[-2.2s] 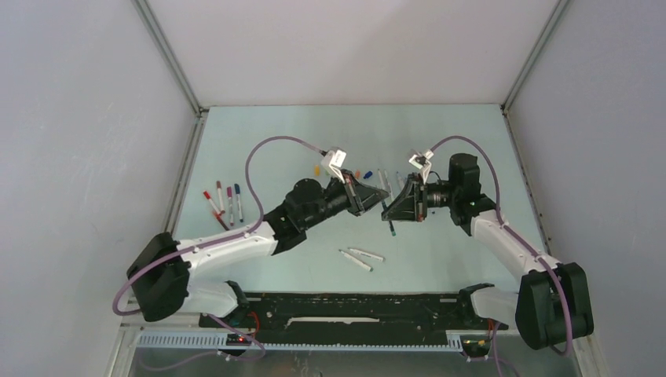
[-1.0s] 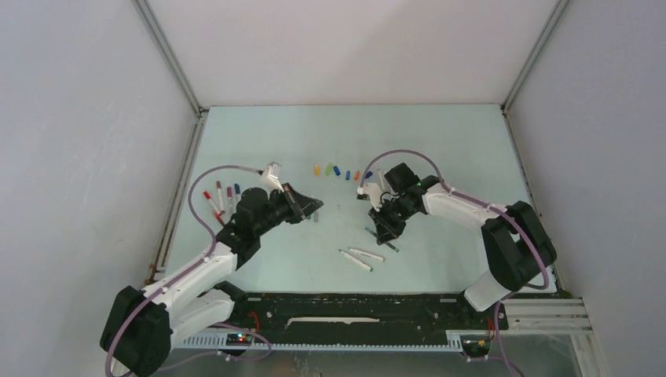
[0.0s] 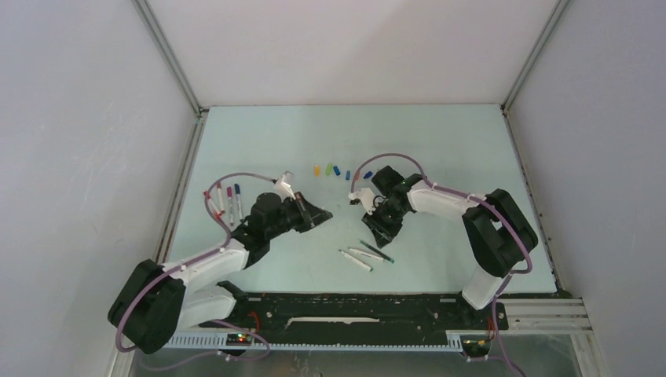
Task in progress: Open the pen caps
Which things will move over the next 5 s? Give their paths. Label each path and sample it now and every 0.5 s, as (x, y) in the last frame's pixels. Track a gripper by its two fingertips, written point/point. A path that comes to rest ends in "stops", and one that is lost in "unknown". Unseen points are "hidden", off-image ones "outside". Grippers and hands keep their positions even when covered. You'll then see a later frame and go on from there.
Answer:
robot's left gripper: (331, 215)/(331, 215) (333, 216)/(333, 216) (329, 217)/(329, 217) (326, 219)/(327, 219) (324, 221)/(329, 221) (322, 220)/(329, 221) (311, 200)/(319, 200) (256, 194)/(271, 190) (239, 204)/(249, 199) (235, 206)/(242, 202) (240, 206)/(244, 203)
robot's right gripper: (379, 246)/(381, 242) (386, 231)/(389, 226) stops

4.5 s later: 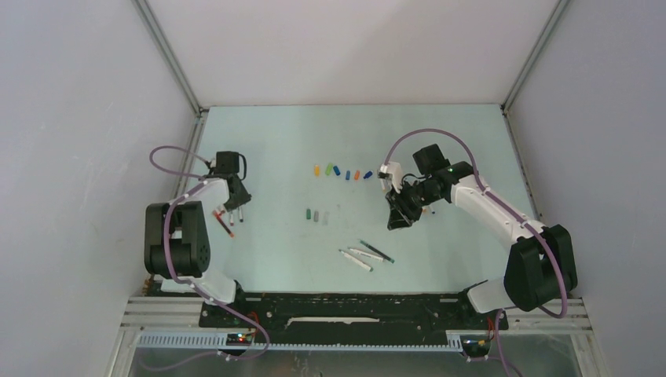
white marker with blue tip: (239, 205) (244, 203) (252, 201) (257, 201) (261, 202) (272, 204) (300, 200) (343, 197) (371, 196) (384, 197) (389, 203)
blue marker cap: hidden hidden hidden hidden hidden (270, 185) (297, 180) (342, 174) (371, 172) (385, 172) (387, 180)
robot's left gripper: (236, 206)/(243, 203) (240, 205)/(244, 203) (251, 203)/(253, 202) (258, 204)/(261, 202) (263, 204)/(263, 204) (271, 207)/(271, 207) (299, 192)/(299, 192) (347, 197)/(347, 197) (375, 199)/(375, 199) (386, 201)/(386, 201) (388, 201)/(392, 202)
robot's right gripper: (388, 227)/(390, 222) (388, 227)/(390, 223) (388, 227)/(390, 222) (389, 227)/(391, 222) (389, 226)/(391, 221) (386, 228)/(388, 223) (376, 227)/(377, 222) (378, 212)/(379, 207) (381, 197)/(383, 194) stops

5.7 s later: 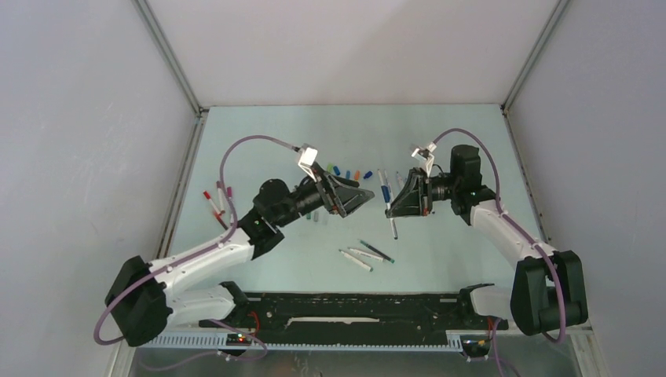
white marker with blue tip: (391, 216) (391, 217) (390, 218) (385, 217) (387, 217) (391, 228) (391, 240) (390, 244) (387, 249) stops
blue marker cap: (385, 194) (385, 195) (384, 195) (374, 180) (325, 136) (306, 175) (305, 201) (308, 204) (311, 205) (322, 218) hidden
robot's left gripper: (360, 184)/(373, 192) (379, 197)/(387, 203) (389, 196)/(391, 198) (386, 192)/(386, 192) (326, 110)/(326, 110) (313, 180)/(313, 180) (312, 201)/(312, 201) (314, 203)/(314, 203) (316, 204)/(316, 204) (327, 218)/(327, 218) (340, 213)/(340, 213)
robot's right gripper: (386, 212)/(386, 212) (385, 214)/(385, 214) (384, 216)/(384, 216) (383, 214)/(383, 214) (380, 217)/(380, 217) (385, 227)/(385, 227) (386, 240)/(386, 240) (386, 244)/(386, 243) (385, 245)/(387, 242) (387, 240)/(389, 235) (391, 232)/(393, 226)

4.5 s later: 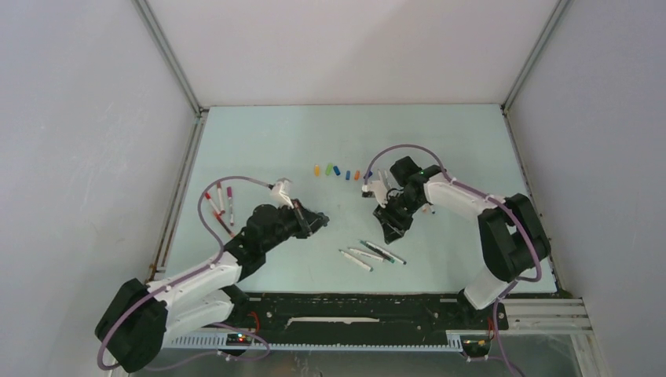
blue marker cap: (322, 218) hidden hidden (336, 217) stops
robot's left gripper: (327, 217)/(327, 217) (340, 212)/(340, 212) (342, 213)/(342, 213) (335, 217)/(337, 217) (333, 213)/(340, 214) (295, 197)/(314, 198) (227, 197)/(258, 188) (207, 215)/(231, 199) (213, 230)/(226, 221) (216, 224)/(224, 219) (219, 224)/(223, 221)
robot's right gripper: (387, 241)/(389, 236) (391, 232)/(394, 226) (391, 230)/(394, 225) (391, 230)/(394, 225) (392, 229)/(395, 223) (394, 224)/(396, 217) stops

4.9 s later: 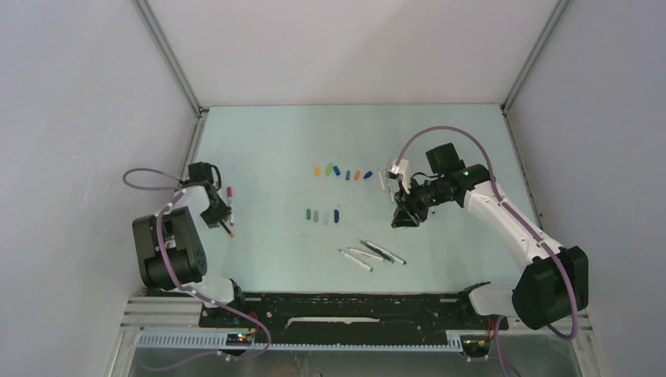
red pen: (223, 224) (223, 224) (229, 215) (282, 200) (325, 202) (367, 200) (379, 198) (382, 198) (390, 204) stops
clear pen cap: hidden hidden hidden (277, 179) (318, 178) (361, 174) (372, 172) (375, 171) (384, 178) stops
robot's left gripper: (218, 225)/(223, 221) (221, 221)/(221, 221) (224, 209)/(224, 209) (281, 195)/(281, 195) (326, 194)/(326, 194) (366, 195)/(366, 195) (380, 192)/(380, 192) (382, 192)/(383, 192) (364, 179)/(374, 182) (378, 190)/(386, 192) (386, 182)/(390, 183)
robot's right gripper: (391, 225)/(393, 218) (391, 225)/(393, 218) (392, 225)/(393, 218) (391, 228)/(392, 221) (397, 222)/(398, 214) (388, 221)/(387, 212) (382, 215)/(381, 207) (378, 211)/(378, 211) (387, 218)/(387, 218) stops

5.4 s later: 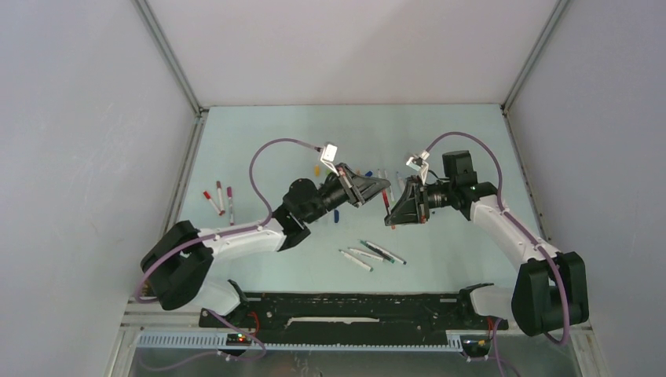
red pen: (388, 207) (382, 208) (389, 215) (394, 228) (394, 233) (394, 236) (393, 240) stops
clear pen cap: (383, 181) hidden hidden hidden (311, 199) (313, 199) (317, 201) hidden hidden hidden hidden
robot's left gripper: (389, 182)/(389, 182) (368, 124)/(368, 124) (329, 129)/(329, 129) (311, 194)/(311, 194) (316, 201)/(316, 201) (319, 202)/(319, 202) (324, 205)/(324, 205) (332, 214)/(332, 214) (350, 212)/(350, 212) stops
robot's right gripper: (384, 221)/(384, 221) (380, 221)/(380, 221) (388, 224)/(388, 224) (399, 238)/(399, 238) (401, 243)/(402, 243) (402, 245)/(402, 244) (401, 246)/(403, 243) (400, 242)/(402, 237) (403, 235)/(406, 230) stops

